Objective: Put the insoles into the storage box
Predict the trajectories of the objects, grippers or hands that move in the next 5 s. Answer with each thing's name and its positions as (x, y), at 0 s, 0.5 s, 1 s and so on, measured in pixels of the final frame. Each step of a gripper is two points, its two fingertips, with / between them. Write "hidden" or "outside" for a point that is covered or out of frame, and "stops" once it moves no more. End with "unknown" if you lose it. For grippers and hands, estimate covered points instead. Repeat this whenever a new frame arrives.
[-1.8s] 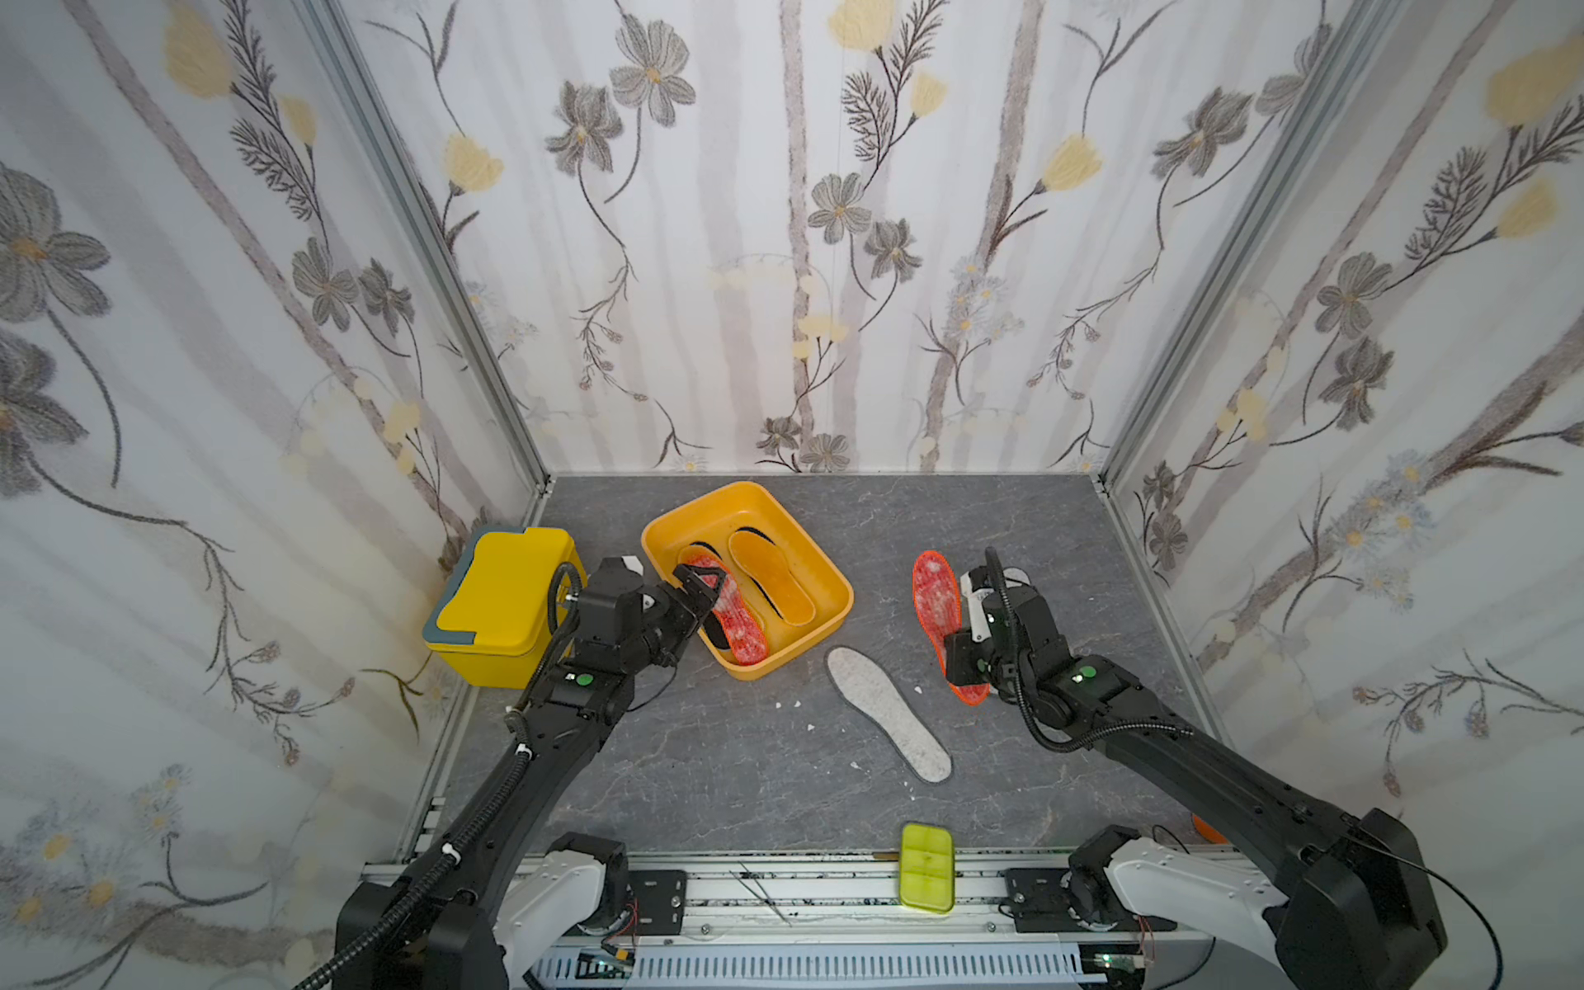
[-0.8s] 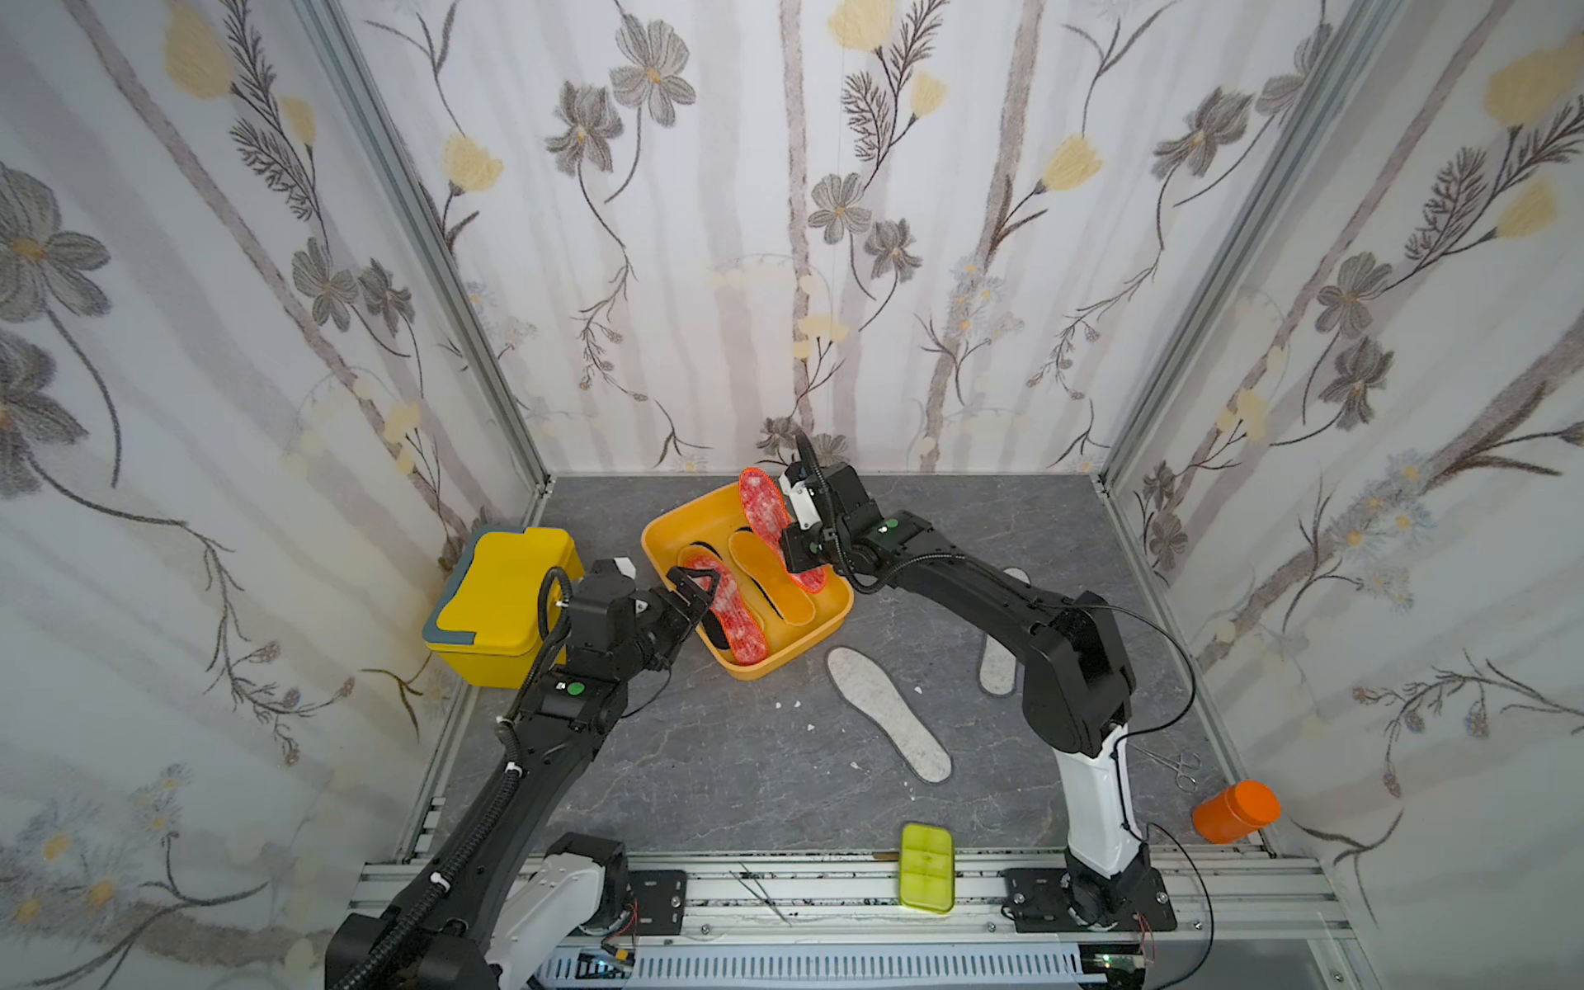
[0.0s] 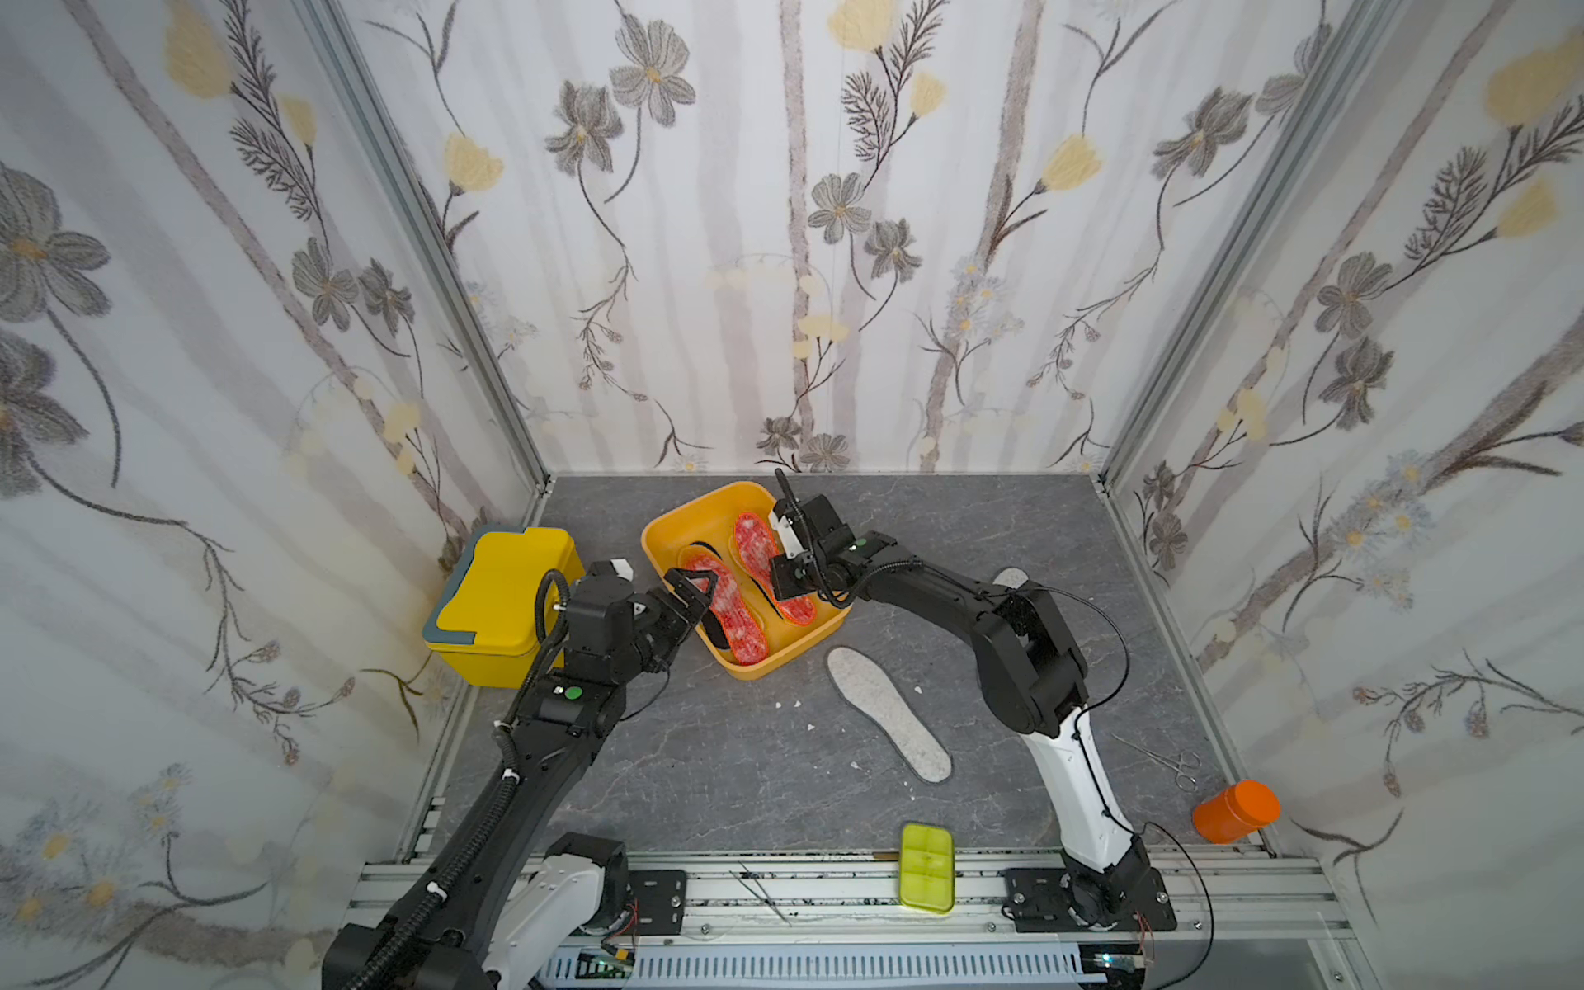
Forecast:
robot's left gripper: (685, 621)/(714, 576) (685, 622)/(714, 576) (684, 622)/(714, 576) (684, 621)/(714, 576) (684, 622)/(714, 576) (685, 623)/(714, 577) (686, 626)/(715, 580) (705, 622)/(736, 577) (719, 620)/(751, 577) stops
robot's right gripper: (773, 576)/(776, 576) (772, 572)/(775, 571) (773, 573)/(779, 572) (773, 574)/(783, 573) (772, 572)/(788, 569) (770, 557)/(789, 554) (794, 540)/(816, 536) (974, 573)/(998, 581) (999, 635)/(1025, 646) (995, 644)/(1017, 654) (1006, 637)/(1010, 638)

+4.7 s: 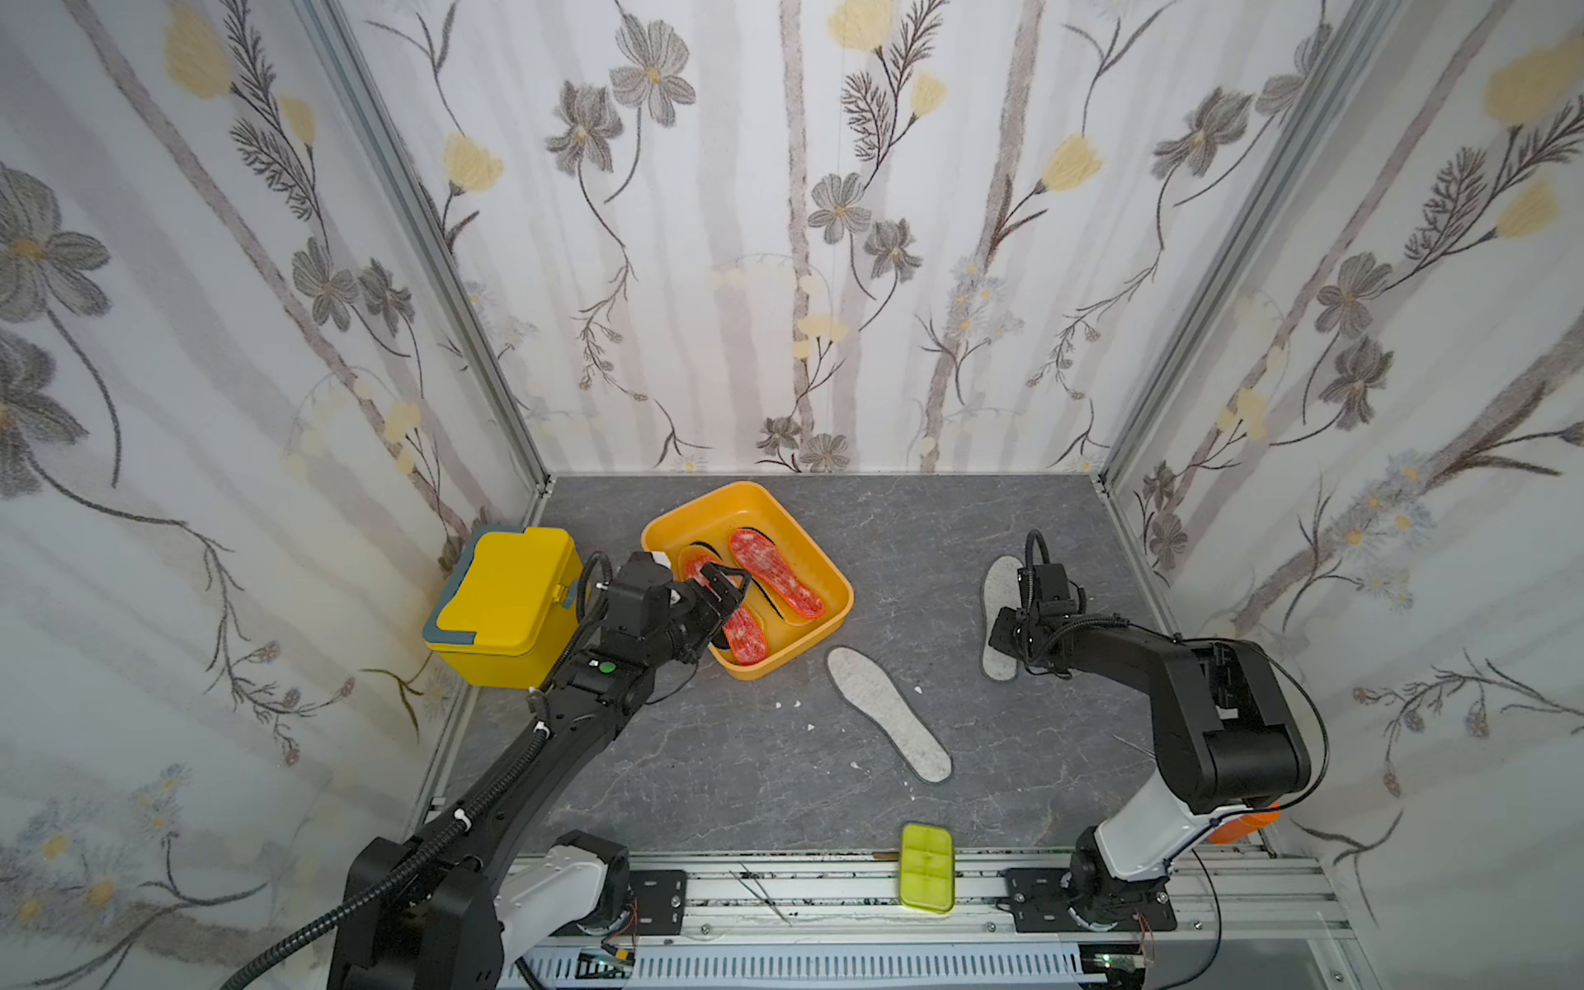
white insole: (1002, 616) (1000, 614) (1000, 624) (929, 579) (854, 535) (793, 559) (771, 573) (764, 579) (761, 577) stops
robot's left gripper: (717, 619)/(749, 575) (717, 619)/(749, 575) (717, 620)/(748, 576) (724, 620)/(756, 577) (732, 615)/(762, 574) (739, 607)/(768, 569) (742, 598)/(761, 572) (745, 589)/(758, 572) stops
robot's right gripper: (1001, 642)/(1017, 648) (1005, 641)/(1005, 641) (1004, 631)/(1004, 631) (973, 579)/(973, 579) (873, 554)/(873, 554) (804, 577)/(804, 577) (784, 590)/(785, 590) stops

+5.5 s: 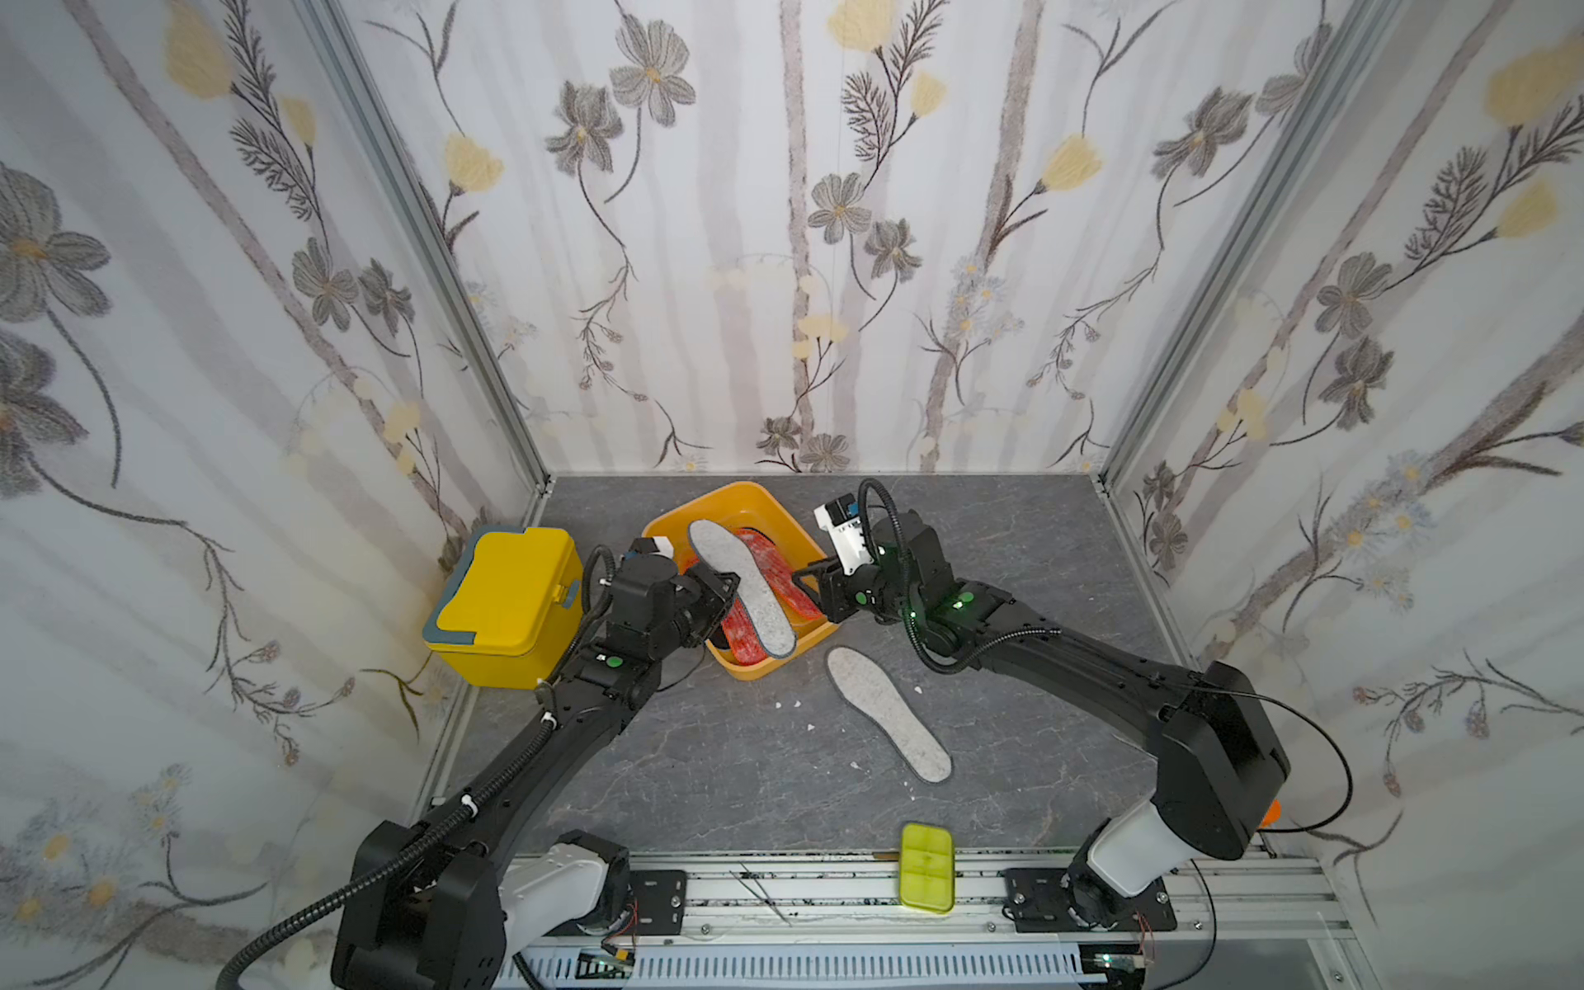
robot's left gripper: (735, 579)/(737, 577) (717, 578)/(719, 575) (715, 574)/(717, 572) (724, 573)/(726, 571) (721, 587)/(723, 585) (718, 596)/(720, 594) (709, 598)/(723, 584) (700, 592)/(721, 570) (713, 588)/(746, 549) (729, 601)/(761, 561) (729, 603)/(760, 563)
robot's right gripper: (793, 576)/(807, 569) (820, 575)/(834, 569) (826, 581)/(838, 576) (829, 583)/(841, 578) (829, 584)/(842, 580) (832, 586)/(844, 581) (833, 587)/(846, 583) (847, 586)/(864, 580) (888, 658)/(915, 652) (879, 687)/(908, 680) (882, 694)/(908, 685)

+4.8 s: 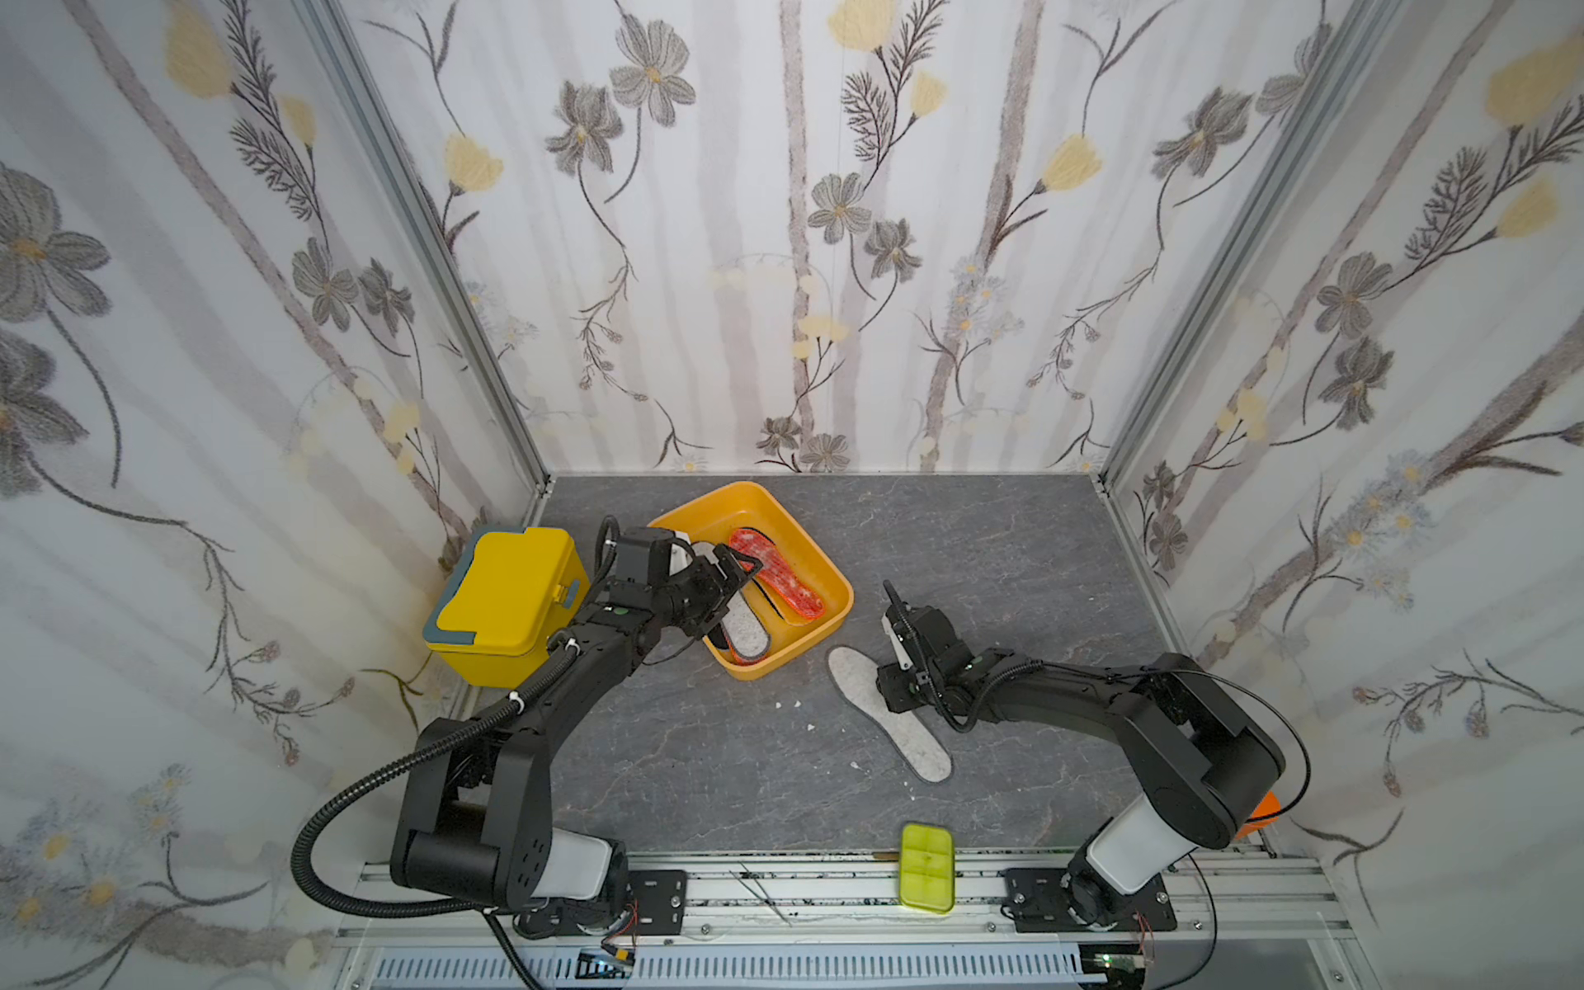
white insole: (888, 713) (888, 708) (896, 702) (916, 689) (923, 640) (850, 554) (801, 538) (777, 544) (770, 552) stops
robot's left gripper: (729, 604)/(760, 563) (729, 608)/(760, 567) (725, 612)/(756, 571) (724, 612)/(755, 570) (722, 609)/(752, 567) (706, 607)/(734, 564) (701, 615)/(730, 571) stops
robot's right gripper: (880, 689)/(907, 681) (884, 692)/(898, 688) (886, 679)/(887, 679) (918, 683)/(918, 683) (928, 619)/(928, 618) (855, 519)/(856, 519) (799, 510)/(799, 510) (777, 520)/(777, 520) (769, 532)/(769, 532) stops

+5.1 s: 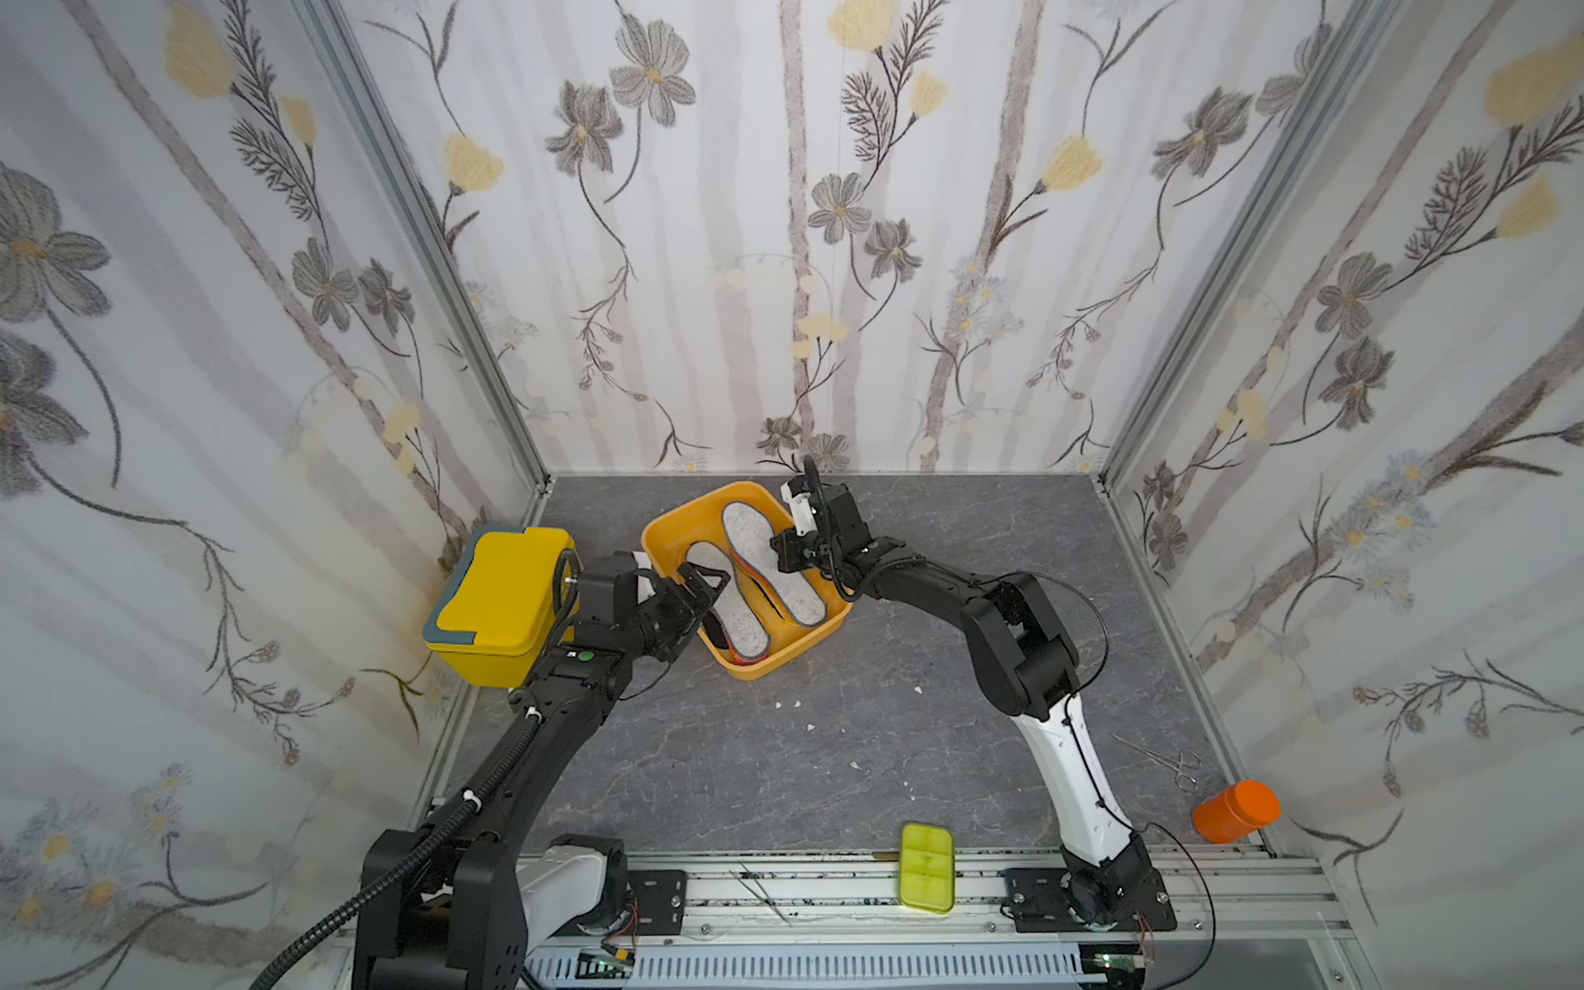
robot's left gripper: (698, 620)/(727, 576) (698, 621)/(727, 577) (697, 620)/(726, 576) (697, 620)/(725, 576) (697, 620)/(725, 576) (697, 620)/(725, 576) (676, 602)/(714, 562) (595, 598)/(656, 571) (583, 610)/(648, 594) stops
robot's right gripper: (773, 540)/(773, 540) (769, 543)/(778, 542) (764, 537)/(786, 533) (760, 543)/(782, 539) (756, 550)/(780, 545) (756, 542)/(786, 534) (770, 522)/(805, 509) (954, 553)/(1010, 552) (1016, 595)/(1074, 605) (1026, 608)/(1086, 617) (1032, 599)/(1093, 609)

